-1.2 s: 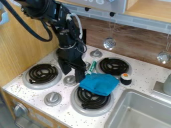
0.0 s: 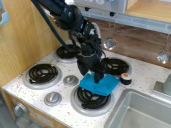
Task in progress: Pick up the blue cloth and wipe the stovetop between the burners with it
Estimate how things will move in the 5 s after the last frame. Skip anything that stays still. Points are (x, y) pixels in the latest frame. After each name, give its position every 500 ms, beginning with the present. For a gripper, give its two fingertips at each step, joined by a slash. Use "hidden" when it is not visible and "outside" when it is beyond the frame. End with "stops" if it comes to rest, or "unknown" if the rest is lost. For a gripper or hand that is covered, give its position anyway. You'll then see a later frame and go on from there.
blue cloth: (99, 84) (99, 84) (99, 84) (98, 83) (96, 81) (85, 82) (70, 85) (64, 93) (64, 102) (68, 109) (72, 111)
green and white marker: (90, 71) hidden hidden hidden hidden hidden (84, 68) stops
black robot gripper: (84, 75)/(96, 83) (85, 78)/(98, 85) (88, 80)/(98, 85) (90, 81)/(95, 84) (89, 81)/(92, 83) (77, 82)/(80, 84) (61, 86)/(64, 89) (55, 94)/(58, 97) (54, 103)/(58, 106) (60, 110)/(64, 113) (63, 111)/(67, 114)

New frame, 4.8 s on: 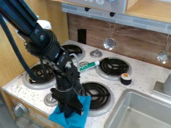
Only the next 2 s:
blue cloth: (71, 114) (74, 106) (73, 92) (77, 81) (71, 84)
black robot gripper: (63, 114)/(67, 118) (63, 105)/(67, 109) (63, 91)/(67, 94) (68, 80)/(71, 82) (64, 85)/(67, 88)

